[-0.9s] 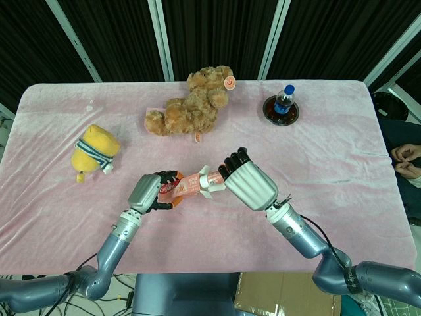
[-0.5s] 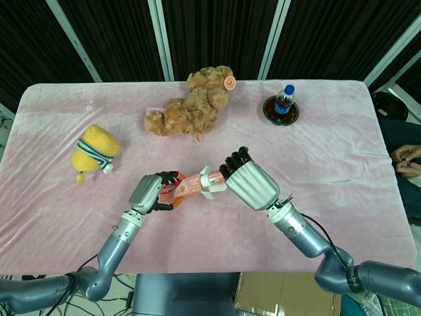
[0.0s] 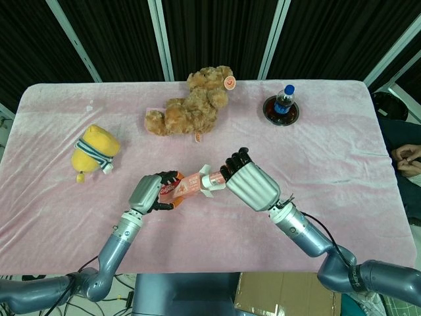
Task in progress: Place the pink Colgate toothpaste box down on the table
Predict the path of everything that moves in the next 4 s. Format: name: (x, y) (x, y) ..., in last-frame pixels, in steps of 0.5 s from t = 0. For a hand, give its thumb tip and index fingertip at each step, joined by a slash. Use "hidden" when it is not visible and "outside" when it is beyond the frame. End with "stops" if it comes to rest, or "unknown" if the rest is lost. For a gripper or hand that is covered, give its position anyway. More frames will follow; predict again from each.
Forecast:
pink Colgate toothpaste box: (179, 188) (180, 188) (180, 188) (182, 188) (184, 184) (183, 182) (172, 183) (157, 191) (157, 191)
left robot hand: (182, 197)/(183, 177) (182, 198)/(184, 177) (183, 198)/(184, 177) (185, 198)/(186, 177) (186, 195)/(187, 174) (185, 192)/(186, 172) (172, 193)/(174, 172) (151, 198)/(157, 174) (145, 204)/(151, 165)
right robot hand: (232, 178)/(224, 171) (231, 180)/(223, 172) (231, 180)/(223, 172) (230, 181)/(222, 172) (229, 181)/(217, 164) (233, 178)/(219, 156) (246, 171)/(230, 147) (260, 172)/(244, 147) (280, 179)/(264, 149)

